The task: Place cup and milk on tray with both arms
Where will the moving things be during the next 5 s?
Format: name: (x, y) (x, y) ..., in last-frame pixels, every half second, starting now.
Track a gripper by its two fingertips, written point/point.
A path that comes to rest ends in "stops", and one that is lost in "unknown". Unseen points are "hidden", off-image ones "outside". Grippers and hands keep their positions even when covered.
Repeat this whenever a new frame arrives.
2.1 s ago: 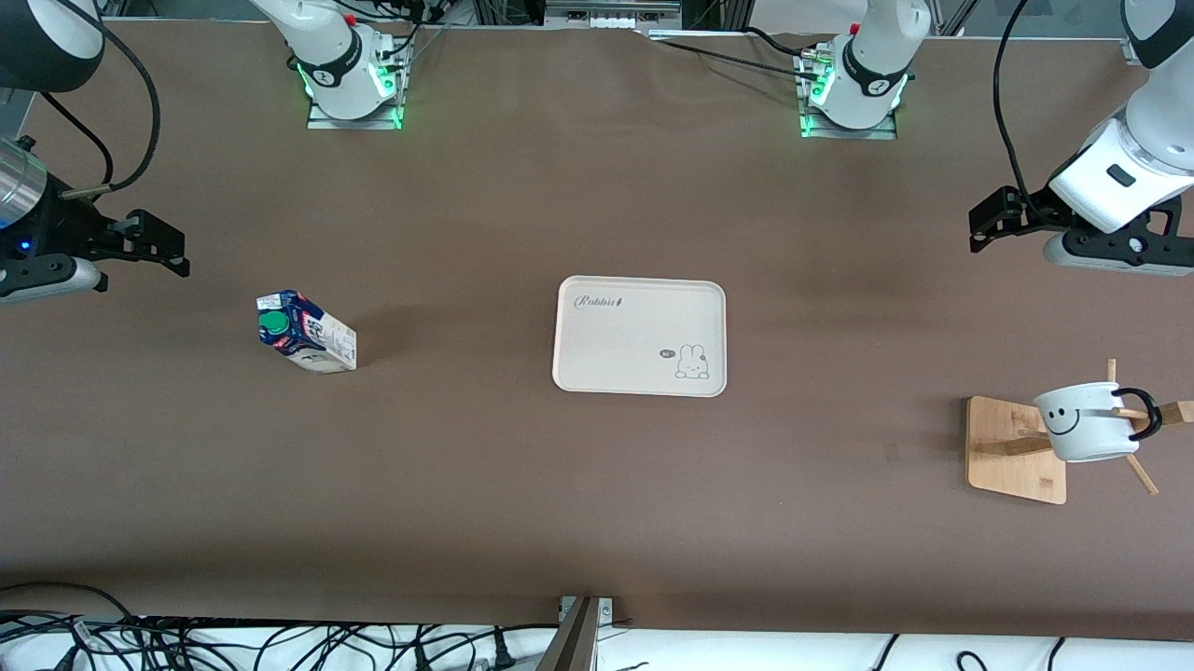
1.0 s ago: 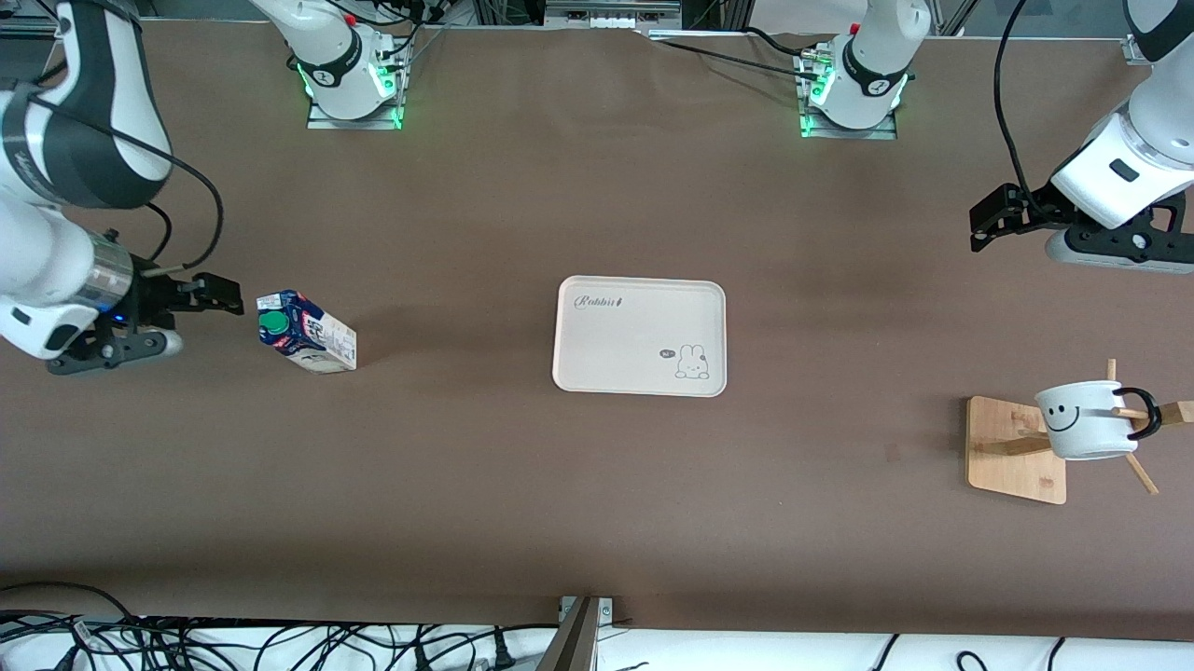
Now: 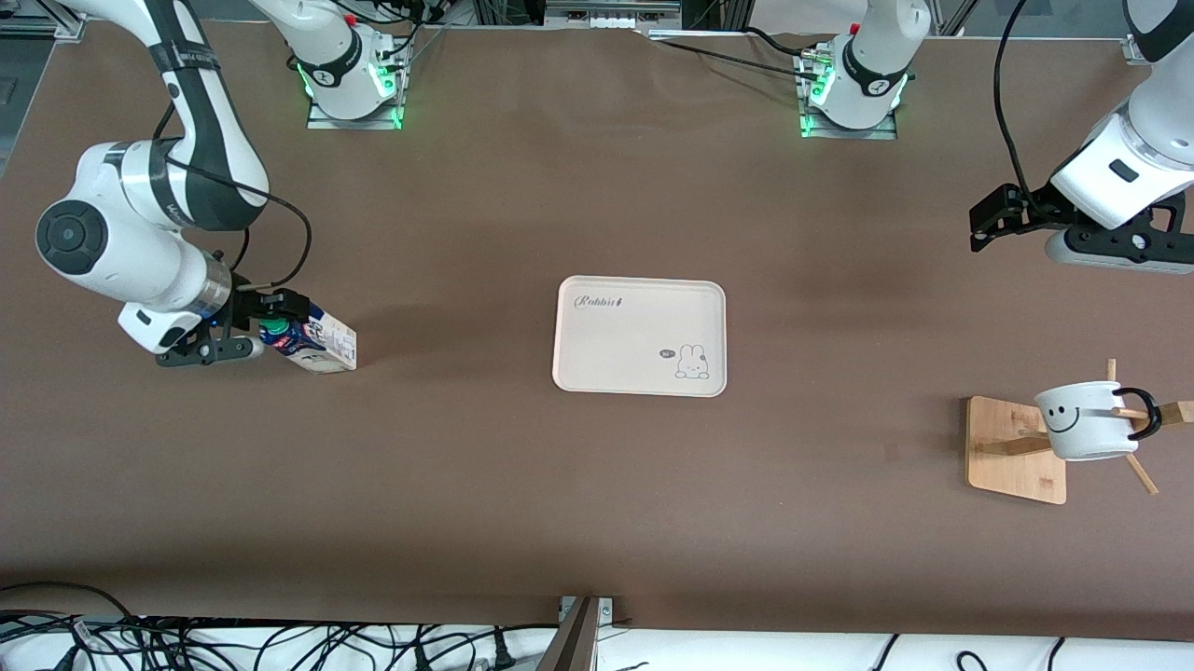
blue and white milk carton: (308, 332) (323, 332) (344, 333) (465, 310) (585, 289) (591, 304) stops
robot's left gripper: (975, 246)/(1051, 253) (975, 246)/(1051, 253) (975, 246)/(1051, 253) (975, 246)/(1050, 253) (975, 246)/(1050, 253) (975, 245)/(1050, 253) (975, 245)/(1050, 252) (975, 245)/(1050, 252) (965, 239)/(1037, 246) (953, 281)/(1024, 289) (966, 330)/(1039, 324)
robot's right gripper: (247, 324)/(302, 317) (263, 314)/(300, 310) (303, 317)/(317, 315) (479, 280)/(493, 279) (591, 265)/(605, 265) (591, 280)/(606, 280) (582, 289)/(608, 289) (561, 297)/(616, 297) (470, 314)/(533, 317) (335, 291)/(404, 287) (195, 245)/(263, 238)

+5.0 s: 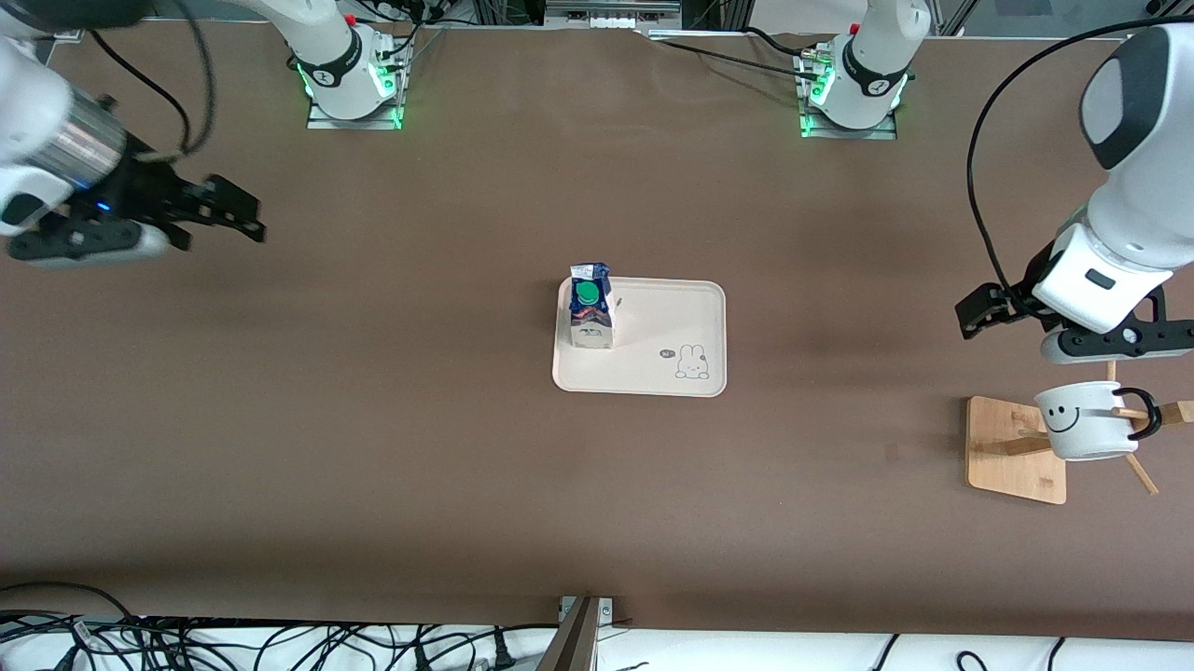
robot's left gripper: (966, 332)/(1040, 326) (980, 380)/(1049, 373) (1002, 372)/(1054, 356) (1023, 386)/(1073, 371) (1024, 399)/(1075, 384) (1014, 404)/(1061, 392) (1021, 415)/(1062, 406) (1018, 421)/(1064, 411) (1020, 412)/(1047, 406) (1040, 410)/(1056, 407) (1045, 409)/(1050, 409)
robot's right gripper: (190, 242)/(258, 235) (119, 199)/(192, 192) (118, 197)/(194, 190) (111, 207)/(187, 201) (109, 217)/(185, 211) (108, 225)/(184, 220) stops

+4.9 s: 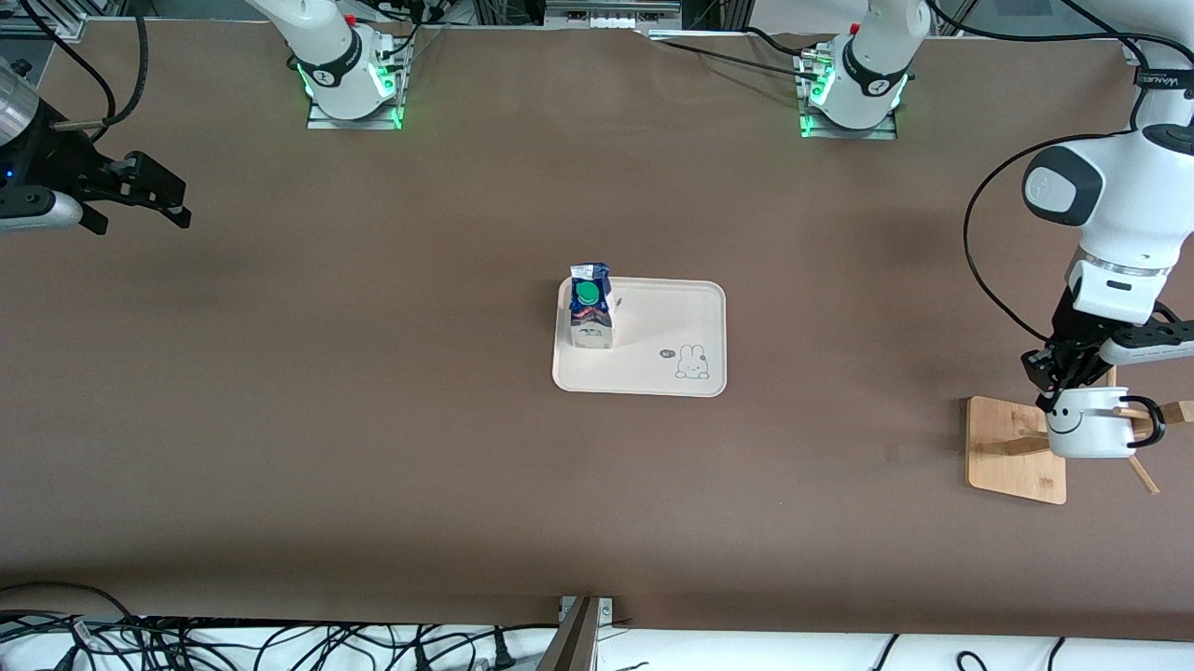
white smiley mug: (1097, 423) (1097, 423) (1087, 423) (1071, 424) (1047, 428) (1012, 431) (942, 431) (891, 419) (872, 380) hidden hidden
robot's left gripper: (1045, 409)/(1050, 408) (1045, 410)/(1051, 409) (1034, 410)/(1039, 409) (1022, 408)/(1027, 408) (1000, 408)/(1006, 408) (972, 405)/(978, 406) (887, 400)/(893, 402) (860, 390)/(867, 392) (848, 331)/(854, 333) (828, 274)/(833, 276) (784, 258)/(789, 259)

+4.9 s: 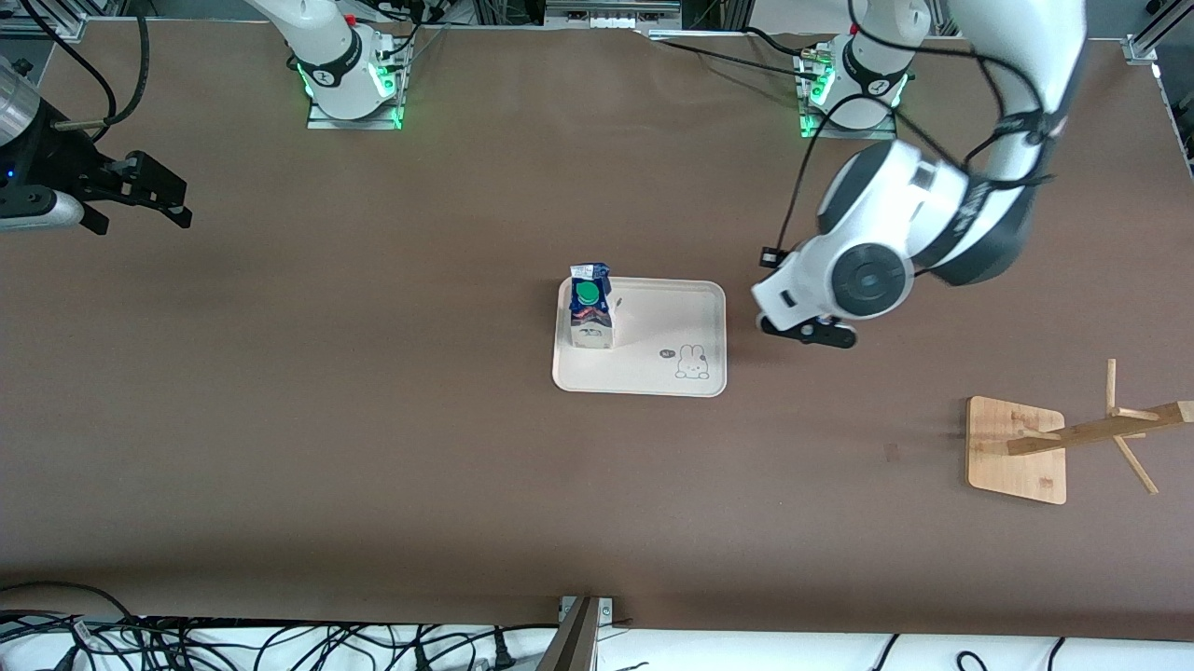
robot's left gripper: (791, 259)/(797, 260) (729, 268)/(734, 269) (692, 286)/(697, 287) (668, 286)/(673, 287) (659, 290)/(687, 293) (656, 298)/(707, 304) (718, 314)/(780, 324) (801, 287)/(875, 302) (896, 306)/(977, 316) (944, 264)/(1022, 266) (964, 254)/(1038, 257)

